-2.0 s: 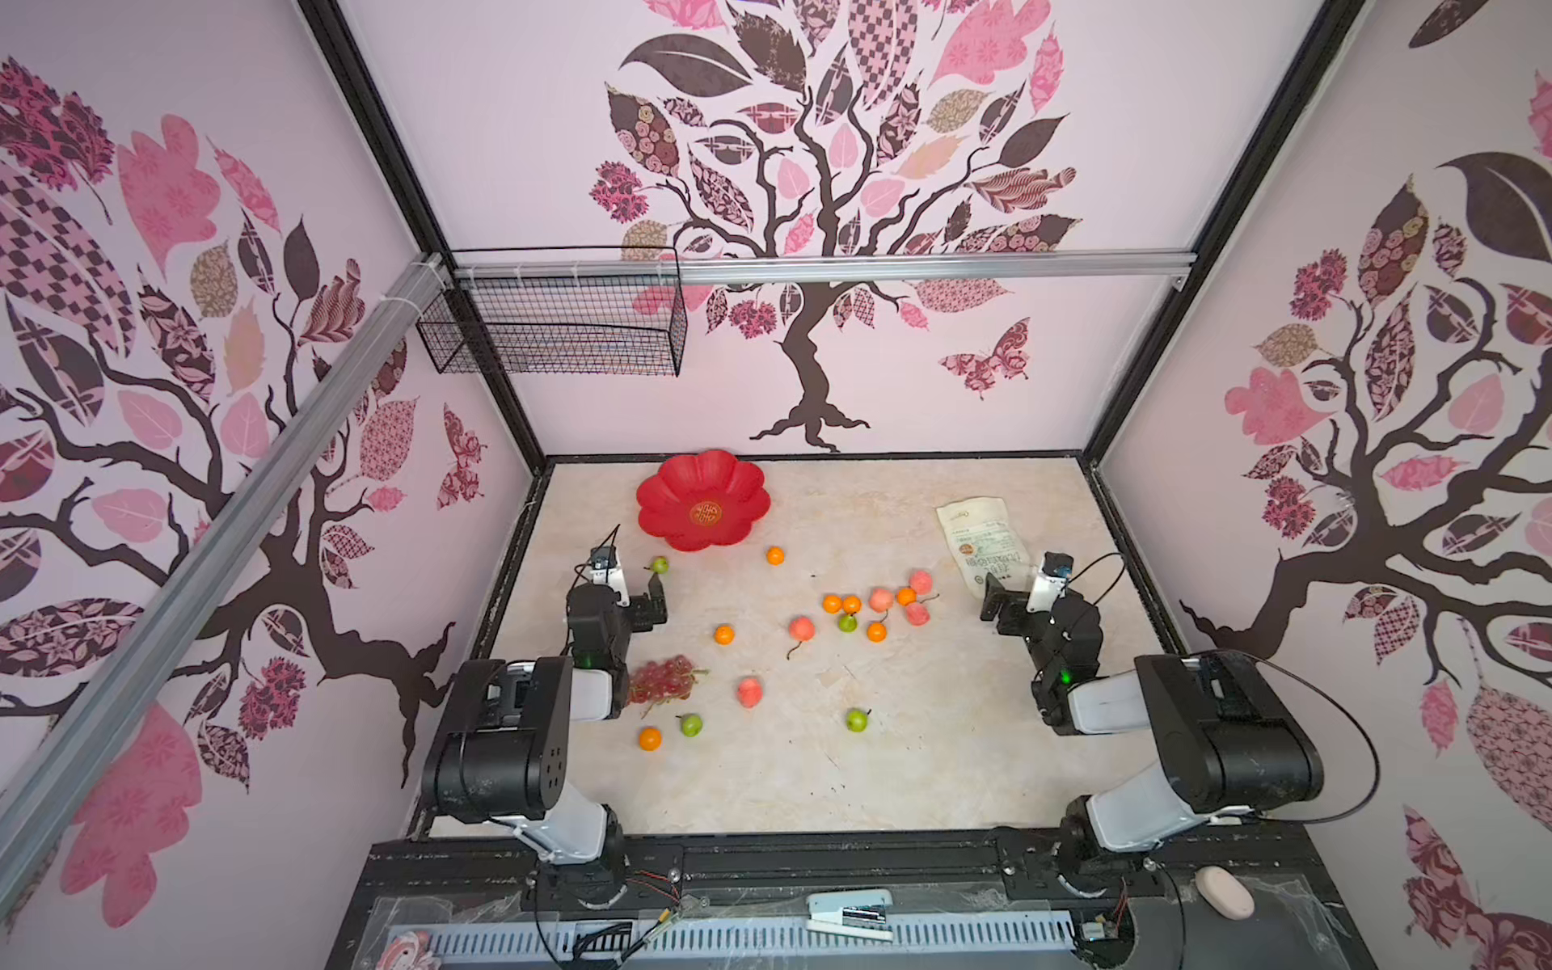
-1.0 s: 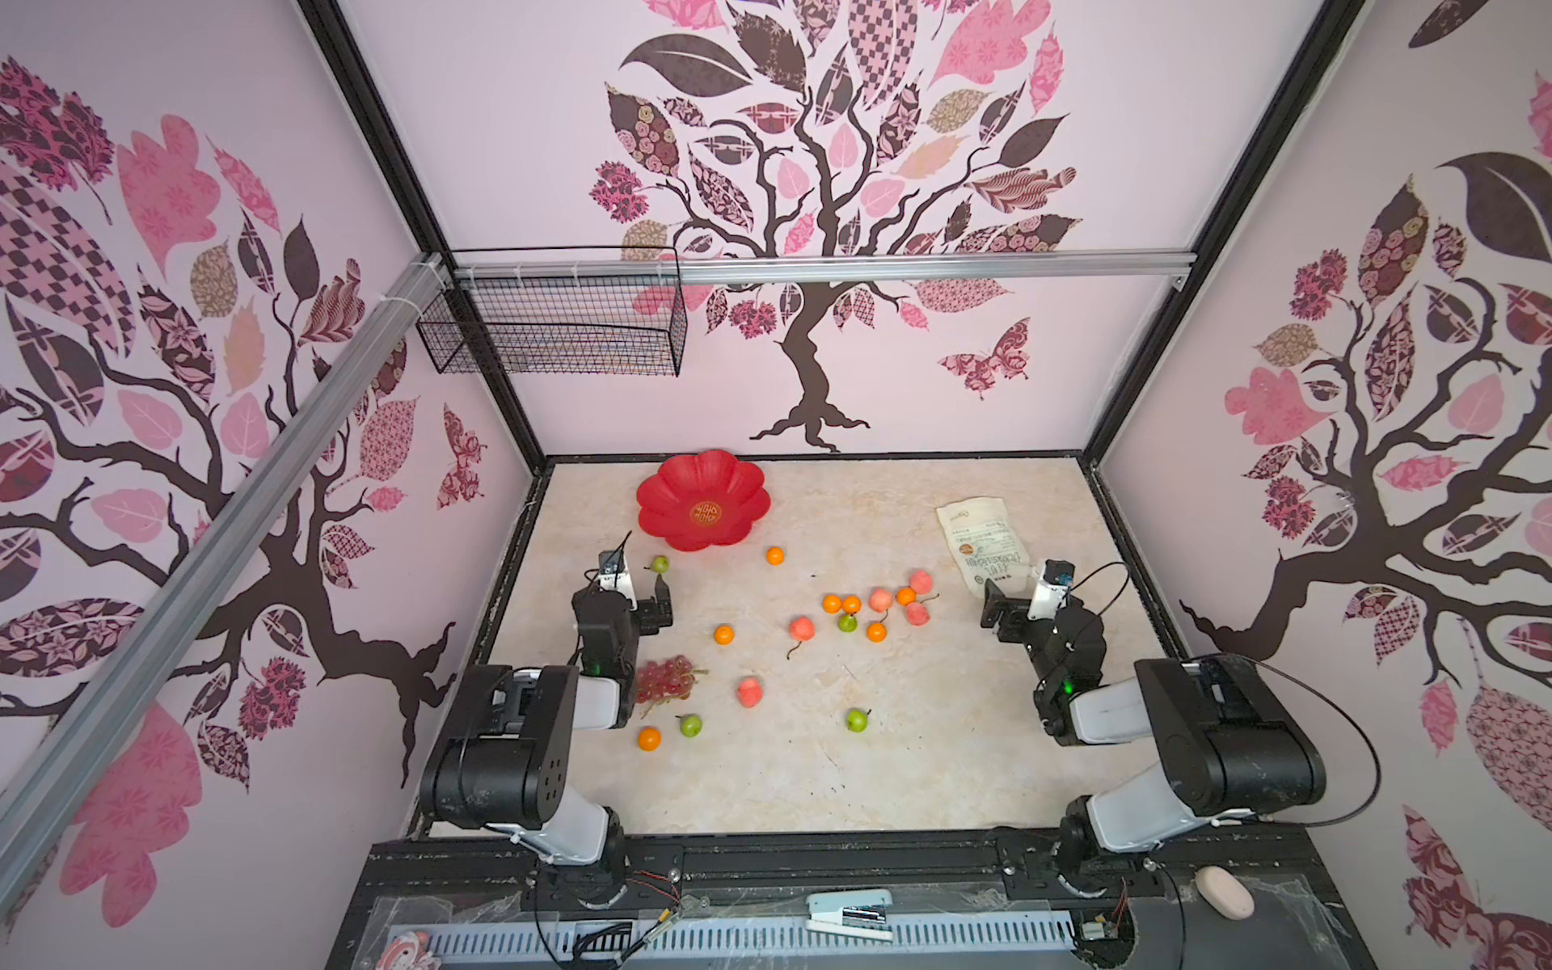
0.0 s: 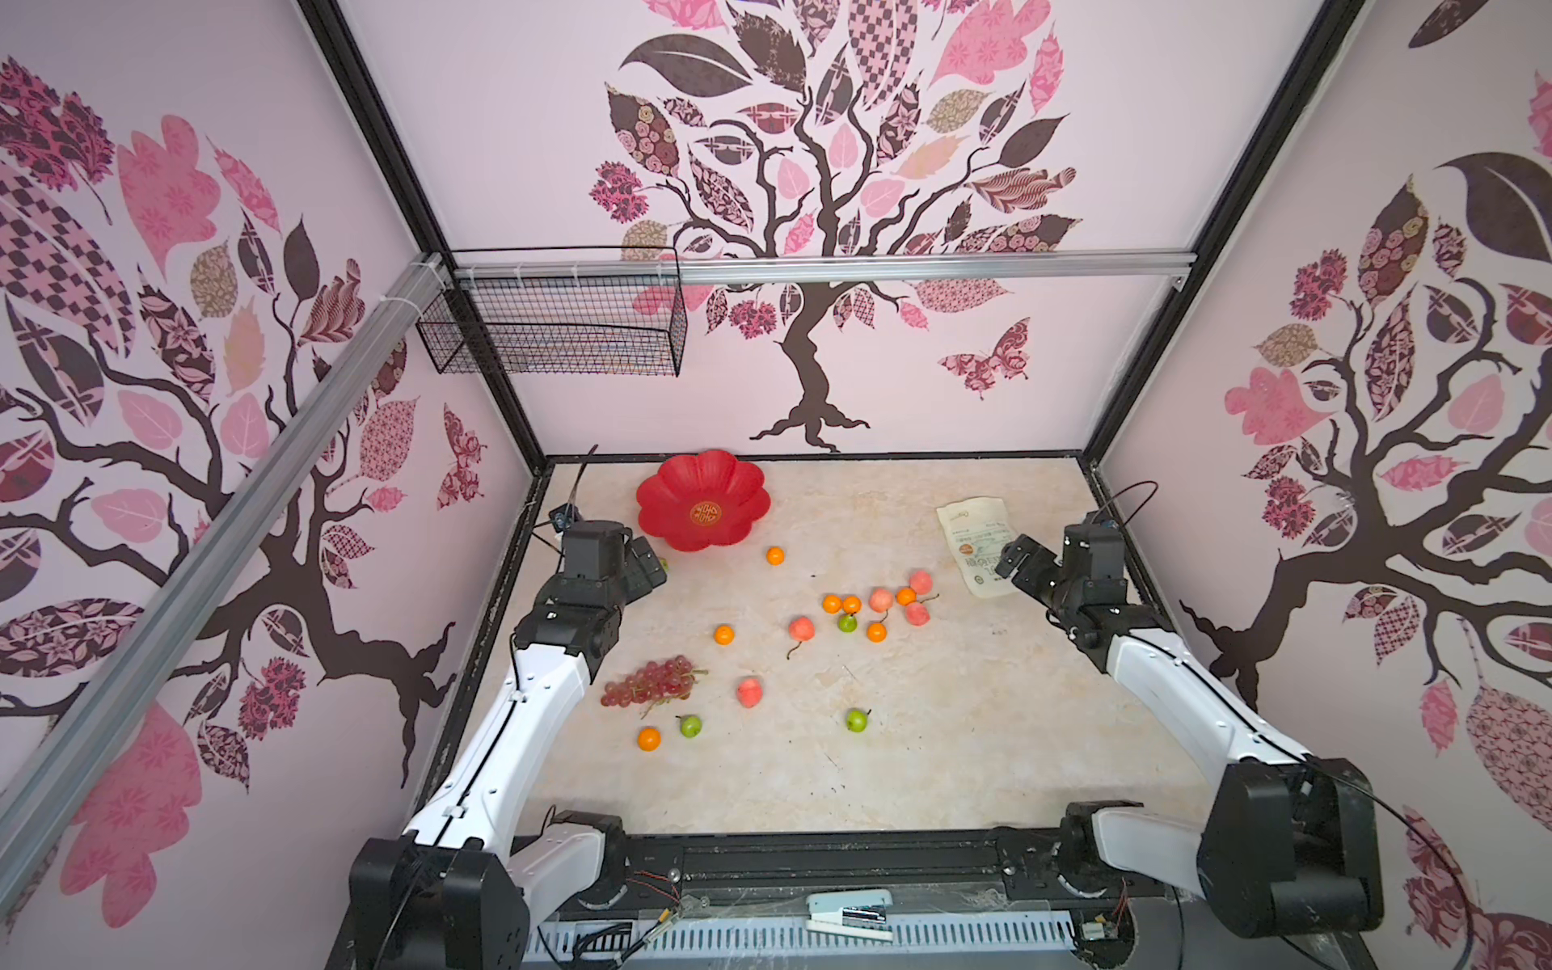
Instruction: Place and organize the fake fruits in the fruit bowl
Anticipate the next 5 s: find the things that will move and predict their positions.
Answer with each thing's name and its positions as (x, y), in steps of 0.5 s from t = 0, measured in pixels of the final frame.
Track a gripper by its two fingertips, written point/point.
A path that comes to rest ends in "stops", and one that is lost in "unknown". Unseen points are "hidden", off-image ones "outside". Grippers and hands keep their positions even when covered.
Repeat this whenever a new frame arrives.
red flower-shaped bowl: (703, 500) (703, 500) (703, 500) (703, 500) (703, 500) (703, 500) (701, 500) (704, 494) (737, 499) (789, 509) (841, 519)
left gripper: (635, 538)/(662, 575) (664, 577)/(681, 614) (643, 587)/(664, 623) (631, 581)/(656, 617) (642, 574)/(664, 608) (647, 572)/(669, 606) (647, 572)/(669, 606) (646, 572)/(668, 606) (680, 572)/(698, 607) (738, 571)/(749, 609) (796, 570)/(800, 611)
right gripper: (1016, 538)/(997, 572) (905, 582)/(900, 623) (778, 655)/(798, 689) (752, 560)/(753, 594) (741, 506)/(737, 536) (749, 503)/(743, 532) (752, 511)/(747, 529) (759, 503)/(754, 518) (793, 506)/(788, 520) (845, 518)/(840, 531) (897, 529)/(892, 541)

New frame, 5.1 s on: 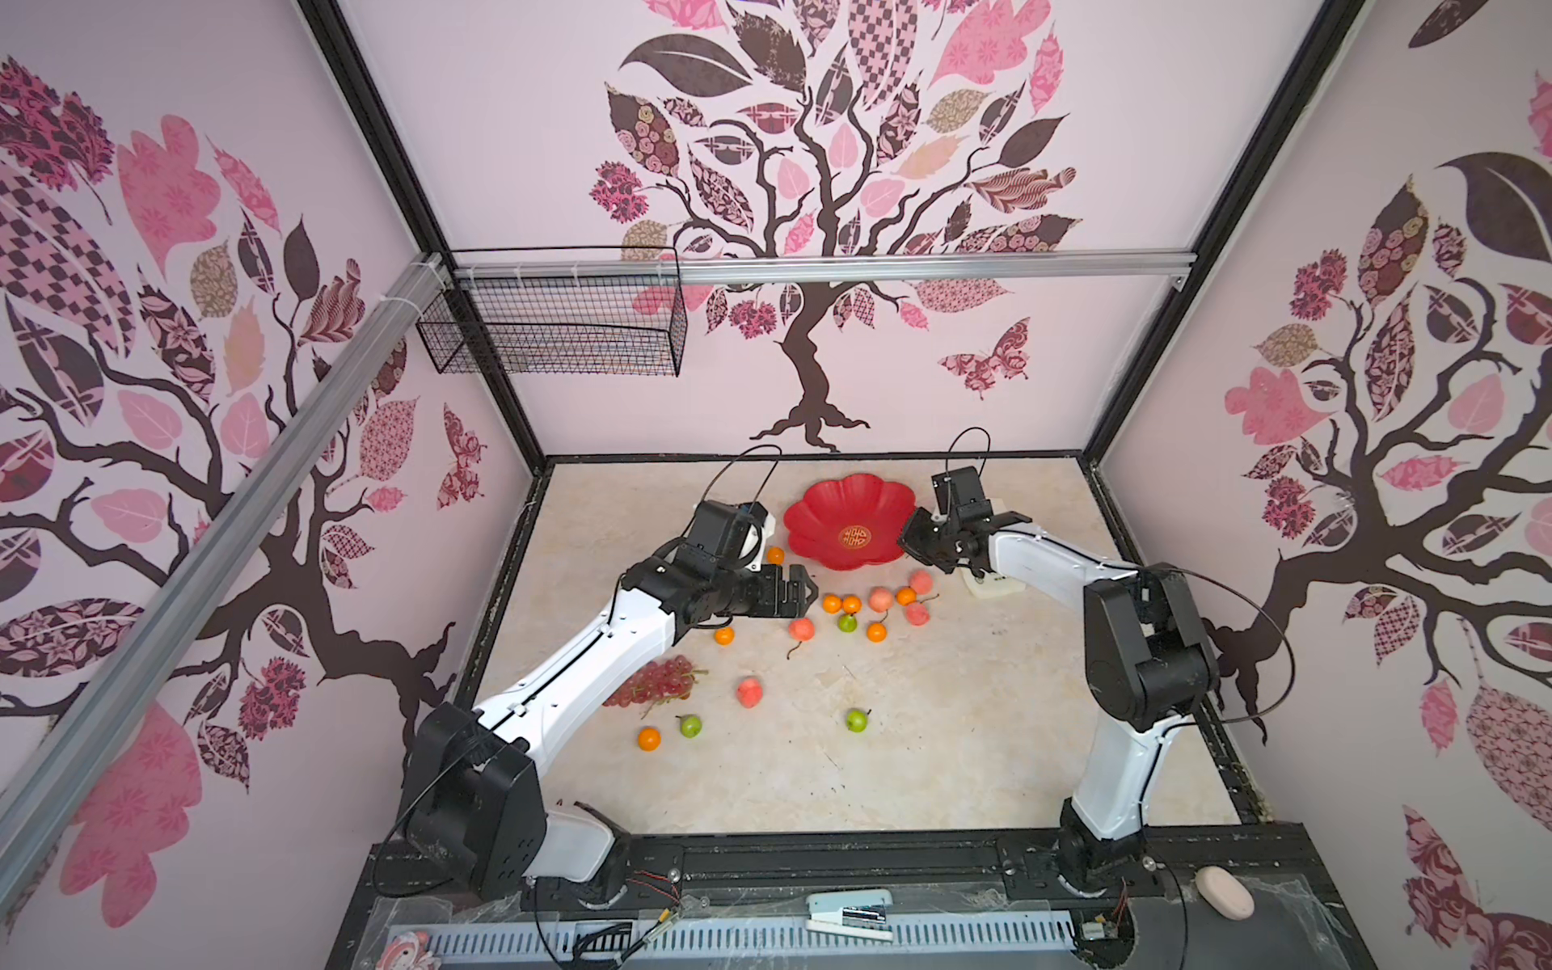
bunch of red grapes: (652, 681) (652, 681) (652, 681) (652, 681) (652, 681) (652, 681) (652, 681) (652, 681) (650, 679) (650, 654) (670, 606)
left gripper: (808, 570)/(810, 611) (808, 572)/(808, 611) (793, 572)/(795, 614) (701, 577)/(711, 621) (642, 598)/(667, 639) (607, 605)/(639, 639) (611, 599)/(645, 633) (611, 599)/(645, 633) (611, 599)/(645, 633) (605, 597)/(636, 634) (603, 588)/(634, 627)
right gripper: (907, 531)/(902, 543) (912, 541)/(907, 555) (924, 524)/(917, 548) (832, 582)/(841, 609) (738, 649)/(760, 670) (700, 668)/(716, 682) (697, 672)/(709, 683) (693, 671)/(700, 678) (691, 668)/(697, 673) (680, 644)/(685, 648) (675, 602)/(679, 607)

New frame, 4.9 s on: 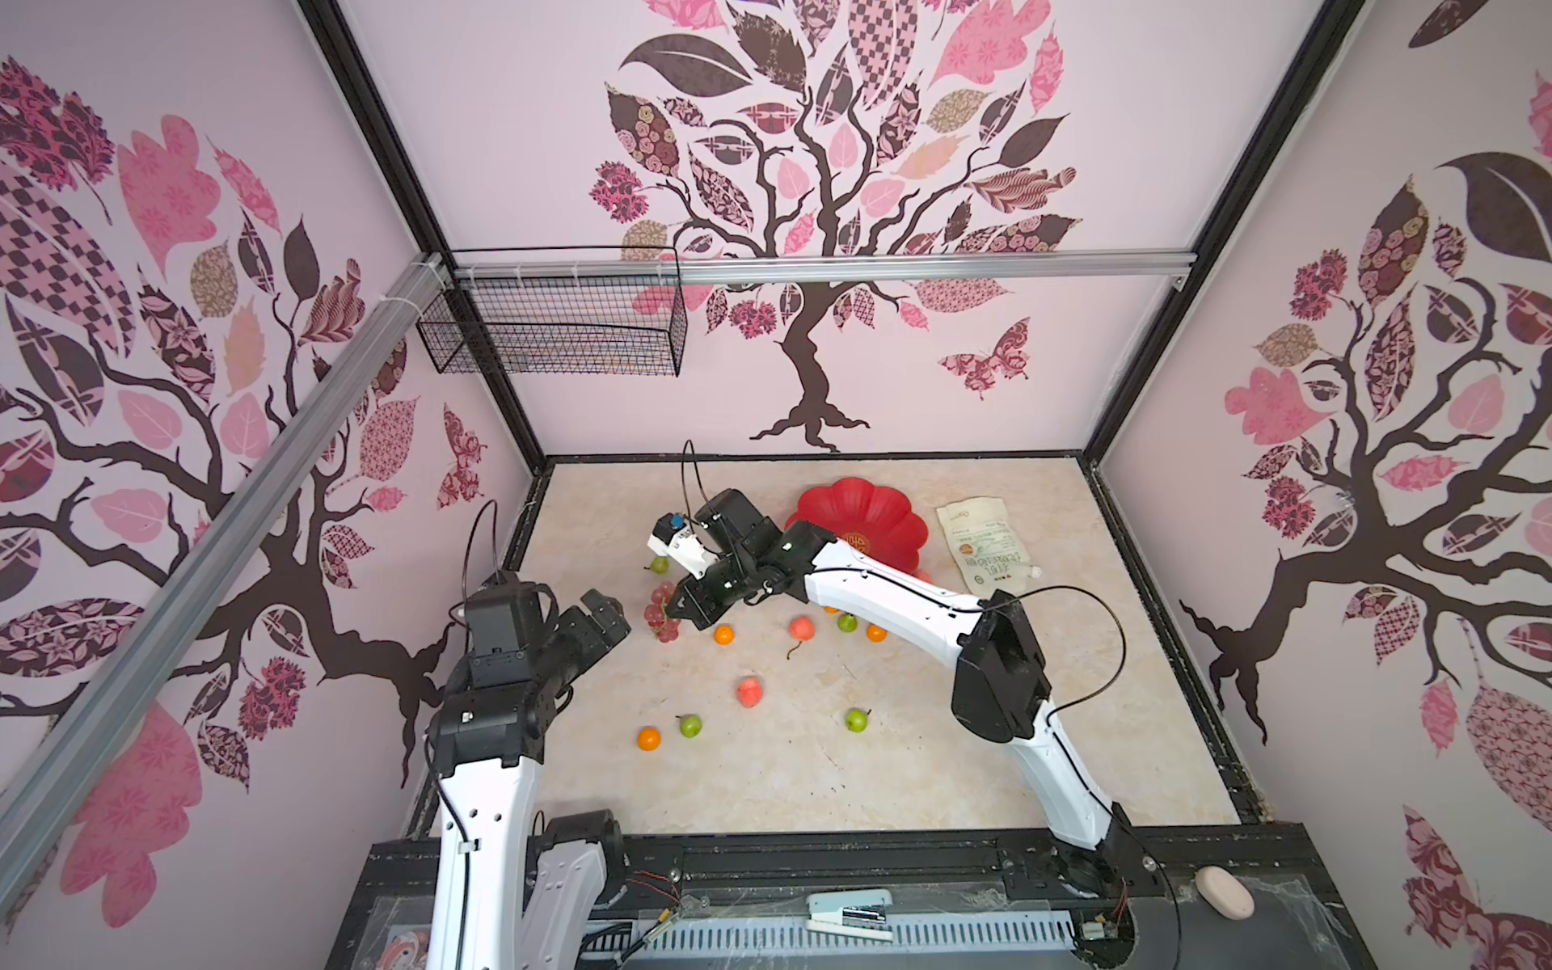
bunch of red grapes: (662, 611) (718, 570) (820, 529) (849, 521) (857, 525) (860, 531) (866, 531) stops
left gripper: (597, 592)/(628, 630) (647, 565)/(669, 604) (747, 560)/(749, 604) (805, 520)/(804, 560) (832, 506)/(829, 545) (842, 516)/(838, 554) (846, 521)/(841, 558) (846, 521)/(841, 560) (869, 545)/(860, 581) (908, 583)/(891, 615) (929, 609)/(906, 637)
right gripper: (667, 609)/(672, 614) (725, 558)/(730, 565) (822, 519)/(824, 529) (855, 508)/(855, 518) (864, 509)/(864, 518) (876, 506)/(876, 516) (881, 504)/(882, 513) (886, 504)/(888, 519) (904, 524)/(907, 540) (931, 557)/(935, 572) (942, 580)/(946, 593)

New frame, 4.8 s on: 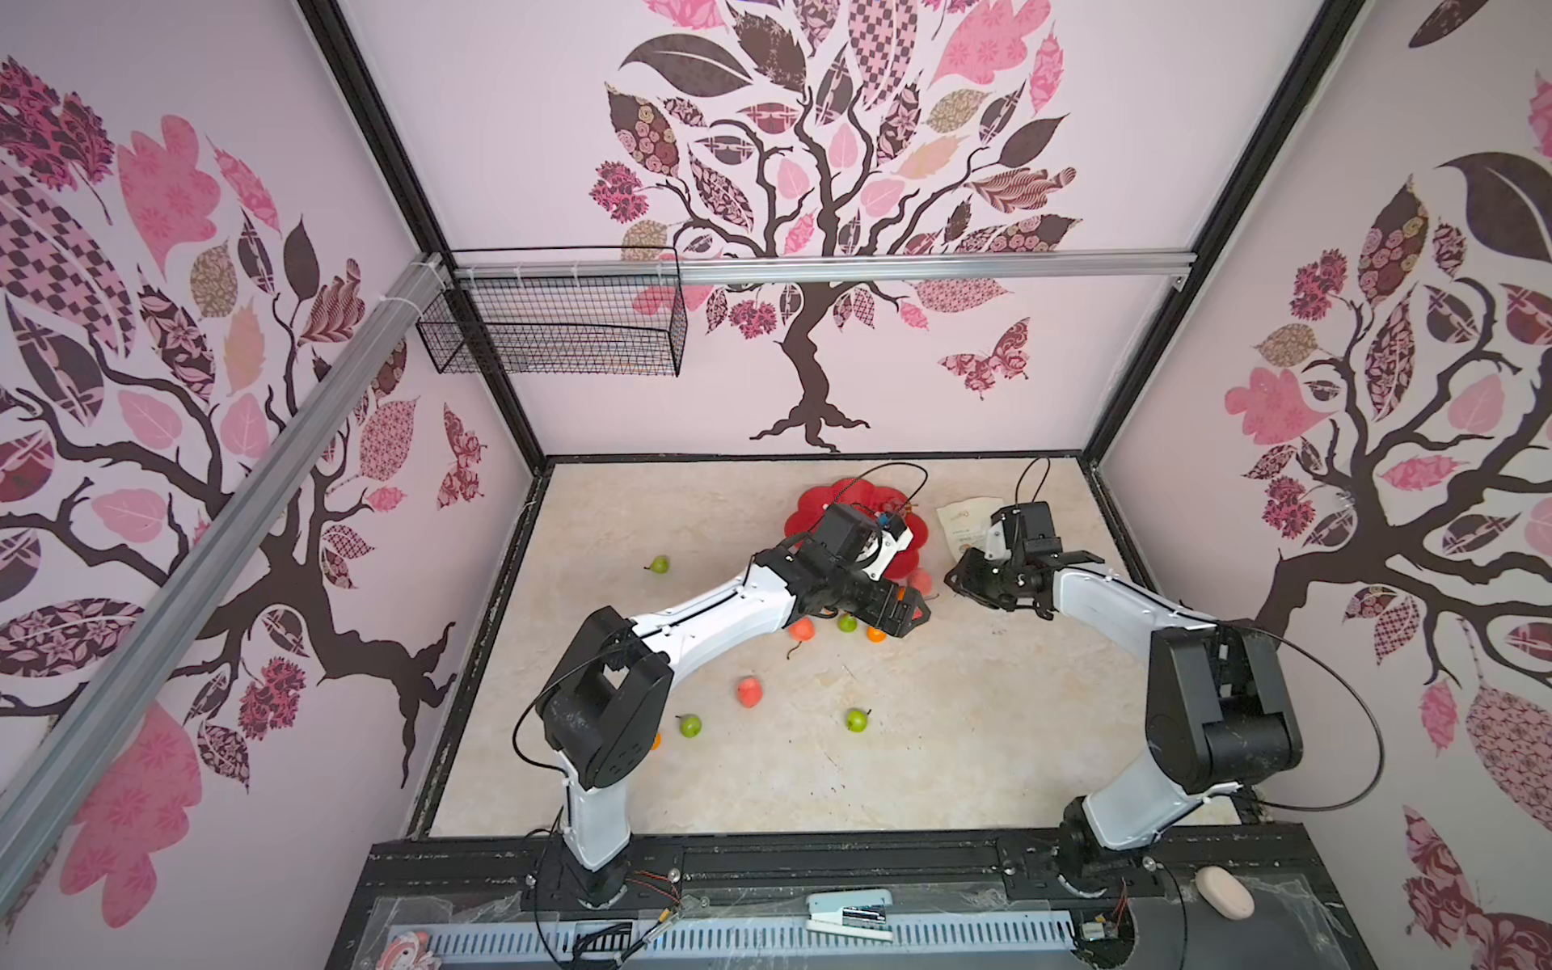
pink peach: (917, 614) (917, 614) (917, 614) (917, 614) (917, 614) (917, 614) (918, 615) (926, 611) (931, 588) (910, 545) (899, 543)
left gripper: (929, 604)/(907, 633) (929, 616)/(905, 642) (931, 614)/(907, 640) (931, 615)/(908, 641) (931, 616)/(909, 643) (931, 616)/(909, 643) (931, 616)/(909, 643) (928, 609)/(906, 636) (881, 545)/(870, 580) (852, 508)/(849, 545) (840, 494)/(844, 528)
right gripper: (946, 575)/(951, 589) (936, 587)/(941, 599) (931, 587)/(936, 599) (926, 586)/(930, 595) (922, 584)/(924, 592) (922, 584)/(924, 592) (922, 588)/(924, 595) (930, 580)/(933, 586) (938, 559)/(940, 564) (920, 513)/(922, 520) (912, 513)/(915, 520)

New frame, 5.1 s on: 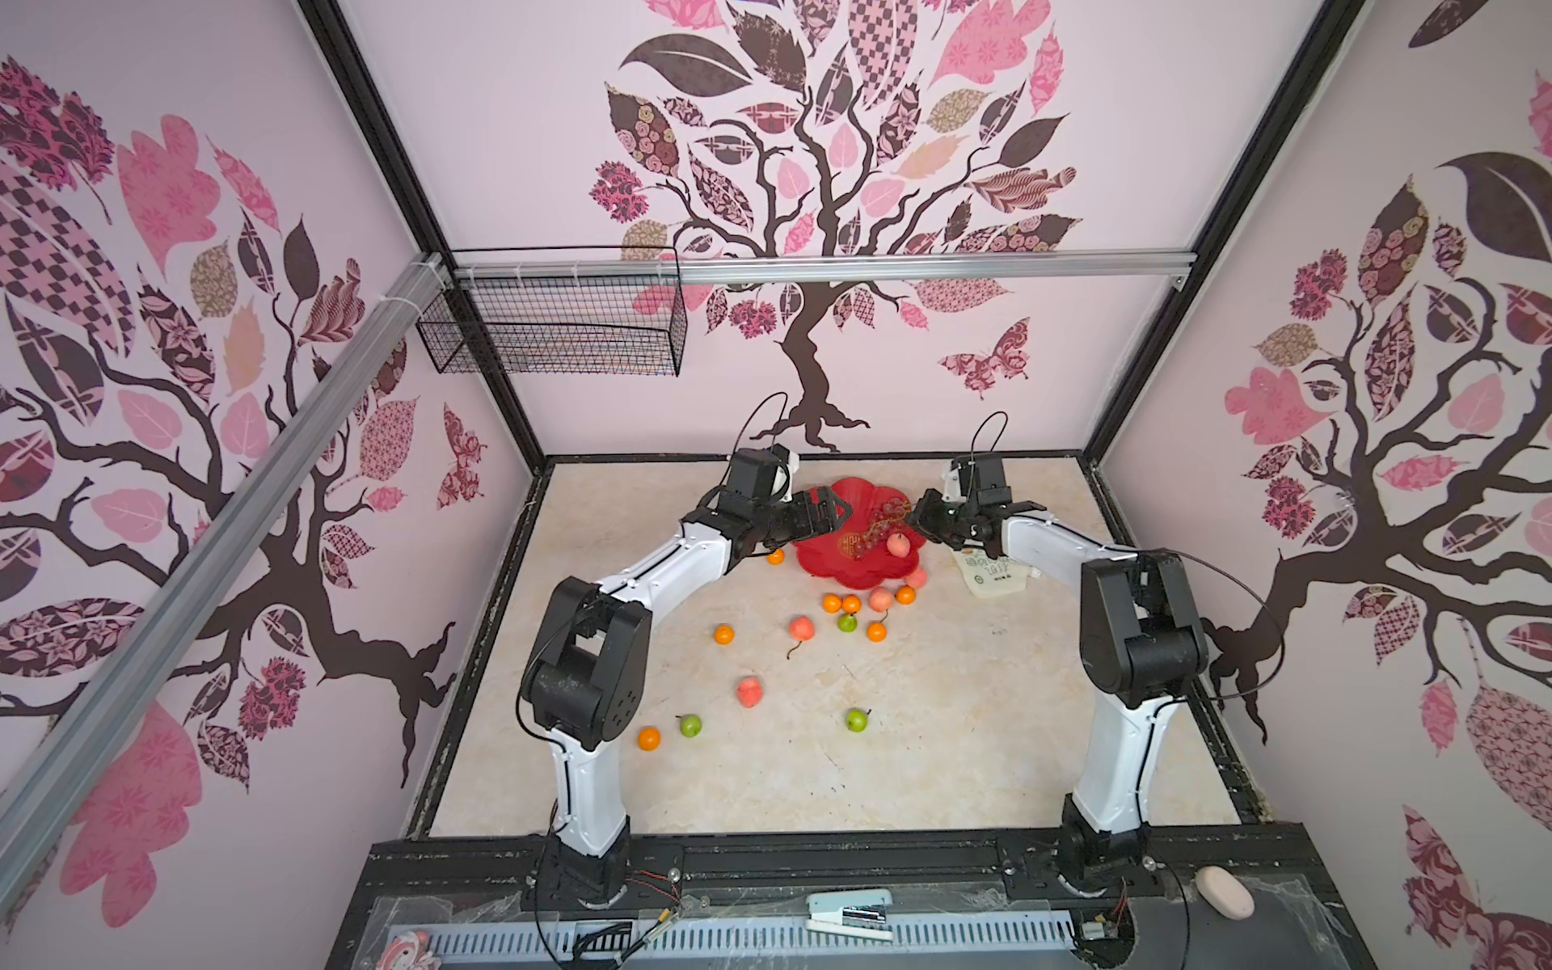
left gripper: (839, 492)/(844, 526) (859, 508)/(858, 544) (878, 524)/(872, 562) (913, 558)/(900, 595) (933, 582)/(916, 618) (930, 582)/(913, 618) (928, 582)/(911, 618) stops
right gripper: (912, 514)/(914, 521) (915, 514)/(916, 526) (917, 514)/(918, 531) (929, 542)/(931, 559) (933, 573)/(939, 589) (923, 570)/(932, 589) (917, 567)/(926, 587) (917, 567)/(926, 585) (915, 566)/(925, 583) (911, 562)/(920, 579) (907, 558)/(914, 574)

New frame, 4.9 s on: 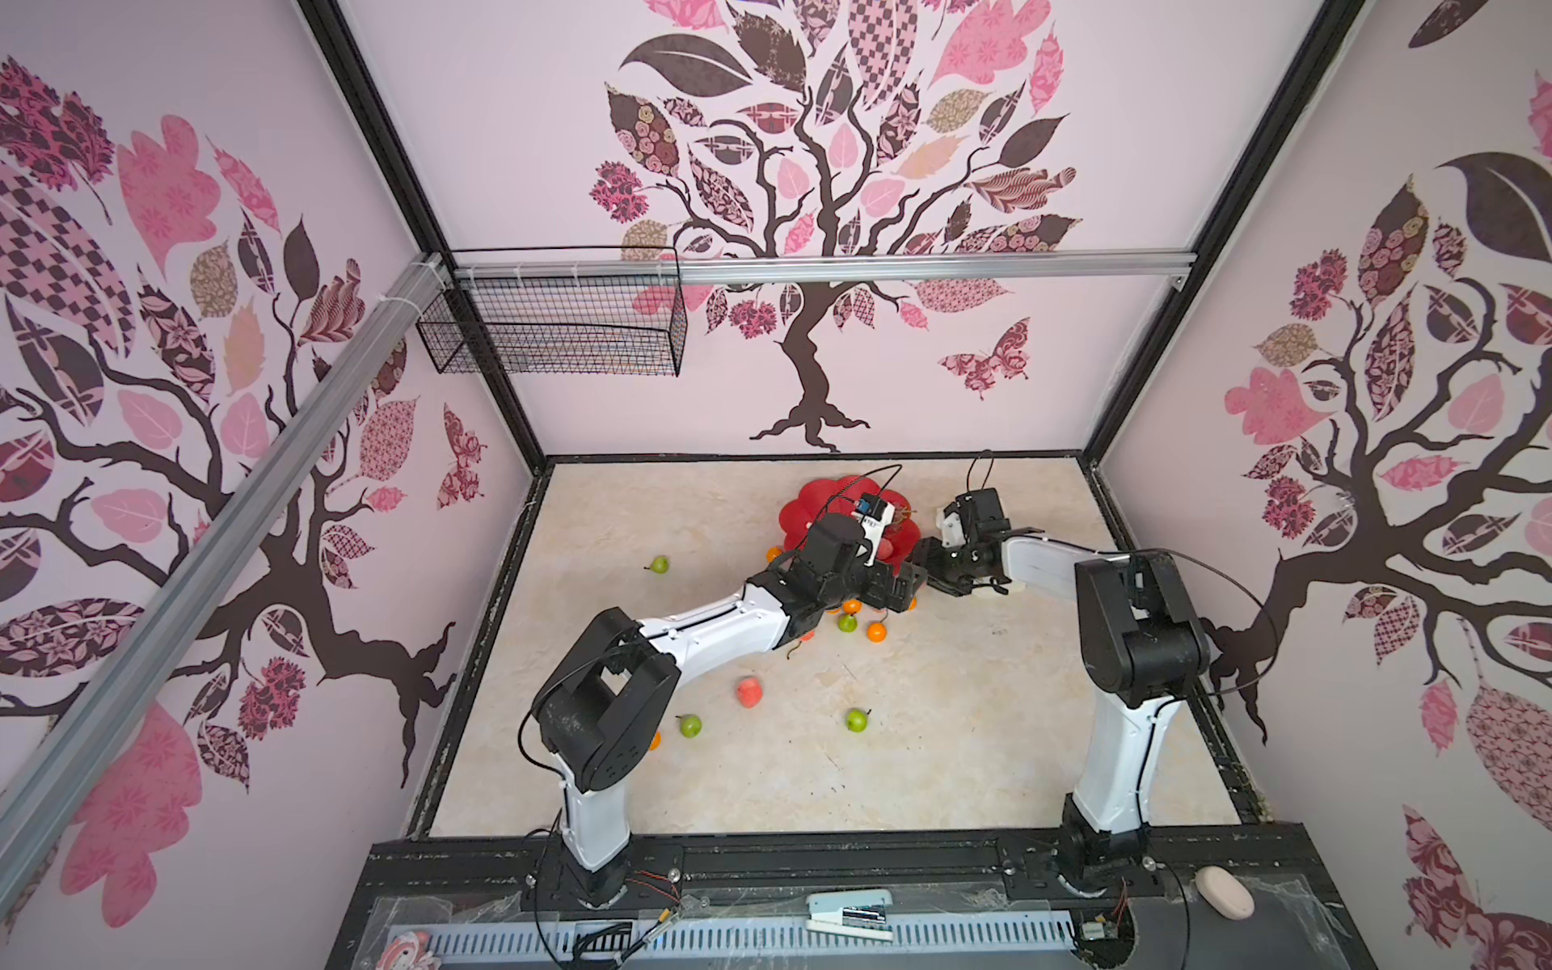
pink peach: (907, 572) (907, 572) (907, 572) (912, 573) (918, 563) (912, 534) (904, 531) stops
left gripper: (922, 575)/(905, 611) (916, 571)/(901, 609) (910, 566)/(897, 604) (904, 561)/(893, 599) (894, 545)/(885, 584) (874, 517)/(869, 554) (862, 512)/(860, 548) (861, 509)/(858, 546) (862, 511)/(859, 548) (870, 527)/(861, 563) (875, 545)/(861, 582)
right gripper: (907, 558)/(914, 575) (907, 558)/(912, 571) (907, 559)/(912, 570) (912, 563)/(916, 572) (919, 555)/(922, 562) (912, 523)/(915, 530) (900, 520)/(902, 527) (892, 523)/(895, 531) (894, 524)/(896, 536) (902, 545)/(906, 558) (905, 566)/(910, 581)

